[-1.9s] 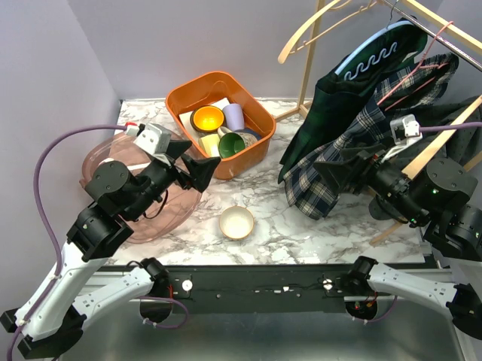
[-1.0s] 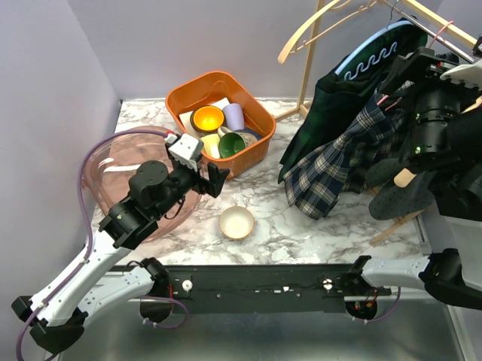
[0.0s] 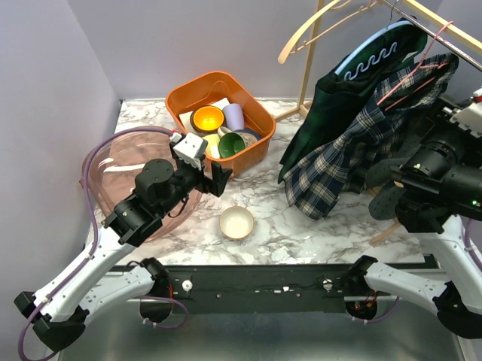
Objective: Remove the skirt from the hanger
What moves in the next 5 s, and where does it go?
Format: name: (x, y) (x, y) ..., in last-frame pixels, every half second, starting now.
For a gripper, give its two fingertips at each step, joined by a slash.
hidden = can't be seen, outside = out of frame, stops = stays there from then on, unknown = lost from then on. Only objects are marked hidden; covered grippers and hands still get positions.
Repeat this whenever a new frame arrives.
grey dotted skirt: (422, 159) (422, 159) (422, 159) (422, 159) (420, 159) (416, 154) (414, 151) (414, 146) (419, 148) (413, 143) (415, 164)
beige plastic hanger: (444, 137) (444, 137) (444, 137) (444, 137) (440, 135) (436, 127) (438, 112) (448, 104) (456, 119) (449, 113) (458, 138)
robot's left gripper: (206, 155)/(232, 169) (209, 156)/(235, 170) (209, 156)/(235, 170) (208, 156)/(235, 170) (208, 157)/(234, 170) (208, 157)/(235, 170) (210, 158)/(236, 171) (212, 158)/(238, 171) (221, 128)/(248, 143) (233, 132)/(256, 150) (249, 122)/(271, 140)
robot's right gripper: (446, 110)/(480, 134) (452, 96)/outside (451, 43)/outside (377, 90)/(411, 98) (413, 119)/(446, 133) (405, 128)/(427, 137) (430, 114)/(436, 117) (442, 109)/(450, 112) (447, 118)/(456, 120) (440, 116)/(448, 118) (453, 142)/(461, 144)

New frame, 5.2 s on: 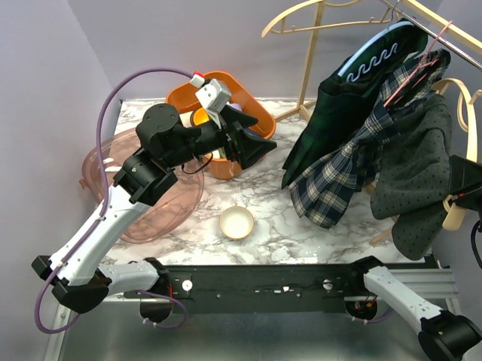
grey dotted skirt: (416, 174) (403, 190) (393, 194) (392, 192) (392, 188) (385, 170) (311, 161) (166, 147) (163, 162) (154, 180) (154, 186)
beige plastic hanger: (462, 150) (451, 162) (437, 165) (436, 164) (438, 164) (447, 161) (457, 159) (461, 158) (457, 159) (455, 161) (450, 162)
navy and white plaid skirt: (363, 145) (361, 141) (362, 138) (361, 135) (361, 135) (363, 136) (367, 139) stops
robot's left gripper: (258, 119)/(277, 142) (311, 135)/(323, 165) (375, 184)/(384, 220) (392, 197)/(402, 233) (396, 218)/(396, 218) (352, 186)/(352, 186) (237, 116)/(237, 116) (210, 80)/(210, 80) (139, 72)/(139, 72) (125, 120)/(125, 120) (130, 166)/(143, 155)
robot's right gripper: (455, 151)/(462, 154) (453, 173)/(459, 175) (434, 177)/(439, 179) (432, 174)/(436, 176) (437, 176)/(441, 178) (448, 172)/(453, 175) (462, 170)/(467, 174) (463, 170)/(468, 174) (457, 171)/(462, 174) (453, 173)/(458, 176) (445, 172)/(450, 175)

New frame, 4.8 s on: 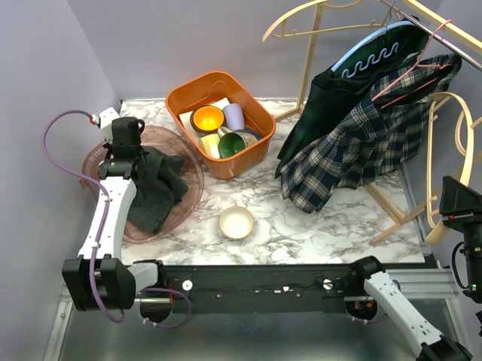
beige plastic hanger: (452, 162) (447, 162) (445, 160) (449, 156) (451, 133) (450, 122) (452, 131) (452, 127) (457, 126) (450, 126) (444, 133)
pink wire hanger: (412, 77) (412, 77) (412, 77) (413, 78) (416, 73) (423, 67) (424, 68) (423, 66) (416, 74) stops
robot's left gripper: (128, 152)/(132, 150) (119, 150)/(140, 130) (150, 148)/(158, 141) (144, 168)/(157, 152) (173, 132)/(197, 126) (173, 144)/(198, 140) stops
robot's right gripper: (450, 173)/(455, 176) (446, 171)/(452, 175) (440, 167)/(446, 170) (443, 167)/(449, 170) (443, 133)/(449, 138) (440, 118)/(447, 123) (447, 129)/(452, 134) (448, 123)/(453, 128) (462, 121)/(467, 126) (444, 122)/(449, 127) (433, 123)/(459, 145)

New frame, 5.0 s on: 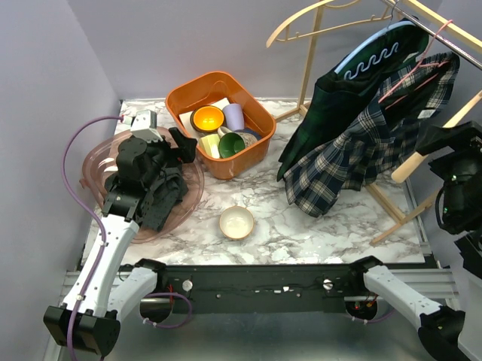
pink wire hanger: (414, 77) (414, 77) (414, 77) (414, 77) (414, 77) (414, 77) (414, 77) (414, 77) (413, 75) (410, 70) (427, 63)
robot's left gripper: (171, 142)/(196, 139) (175, 142)/(200, 140) (178, 141)/(203, 141) (186, 140)/(209, 142) (206, 117)/(229, 126) (226, 118)/(248, 131) (228, 119)/(250, 132) (227, 123)/(249, 136) (227, 124)/(249, 137) (229, 124)/(251, 137) (231, 123)/(253, 136)
robot's right gripper: (433, 123)/(459, 145) (418, 137)/(439, 142) (373, 92)/(389, 101) (382, 87)/(401, 100) (379, 86)/(394, 96) (392, 84)/(392, 84) (400, 68)/(412, 78) (383, 78)/(400, 93) (385, 80)/(398, 91) (396, 82)/(396, 82) (412, 70)/(412, 70)

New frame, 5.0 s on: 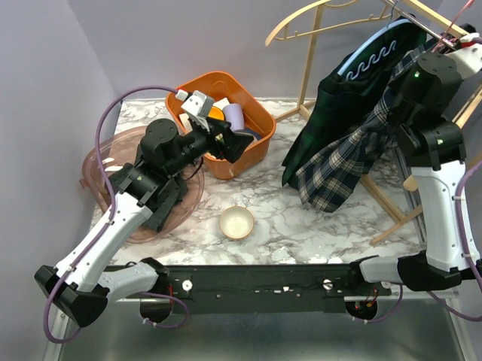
navy and white plaid skirt: (371, 133) (374, 147) (376, 162) (371, 179) (371, 188) (366, 189) (357, 188) (308, 172) (290, 158) (268, 183) (234, 176)
pink wire hanger: (427, 63) (440, 69) (438, 83) (432, 111) (433, 122) (431, 125) (427, 128) (412, 128) (422, 139) (426, 126) (436, 124)
robot's left gripper: (231, 123)/(254, 136) (247, 105)/(270, 121) (281, 123)/(300, 150) (315, 151)/(333, 184) (348, 177)/(366, 213) (357, 183)/(375, 217) (345, 204)/(345, 204) (285, 177)/(285, 177) (247, 160)/(247, 160) (251, 160)/(251, 160) (200, 97)/(200, 97)
robot's right gripper: (414, 69)/(414, 69) (419, 82)/(419, 82) (417, 95)/(417, 95) (408, 119)/(408, 119) (410, 124)/(410, 124) (411, 126)/(411, 126) (411, 124)/(411, 124) (417, 118)/(417, 118) (439, 135)/(439, 135) (451, 137)/(451, 137) (479, 146)/(479, 146)

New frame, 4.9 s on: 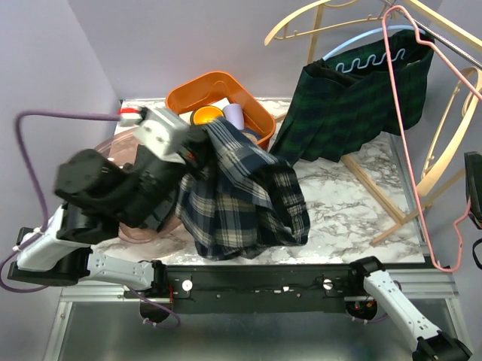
navy and white plaid skirt: (241, 192) (215, 132) (149, 129) (144, 152) (153, 177) (153, 183) (153, 187) stops
pink wire hanger: (435, 124) (440, 124) (430, 121) (420, 125) (410, 131) (405, 133) (404, 134) (404, 135) (403, 137) (401, 139) (406, 126)
robot's left gripper: (223, 120)/(223, 120) (193, 45)/(193, 45) (77, 27)/(77, 27) (101, 64)/(101, 64) (103, 113)/(103, 113) (121, 172)/(126, 166) (123, 198)/(134, 178) (121, 155)/(138, 134) (135, 181)/(144, 167) (129, 146)/(145, 124) (174, 136)/(203, 130)
robot's right gripper: (476, 146)/(476, 146) (463, 139)/(463, 139) (449, 131)/(449, 131) (434, 131)/(434, 131) (422, 134)/(422, 134) (411, 133)/(411, 133) (413, 135)/(413, 135) (410, 135)/(410, 135) (408, 136)/(408, 136) (402, 135)/(402, 135) (411, 121)/(411, 121)

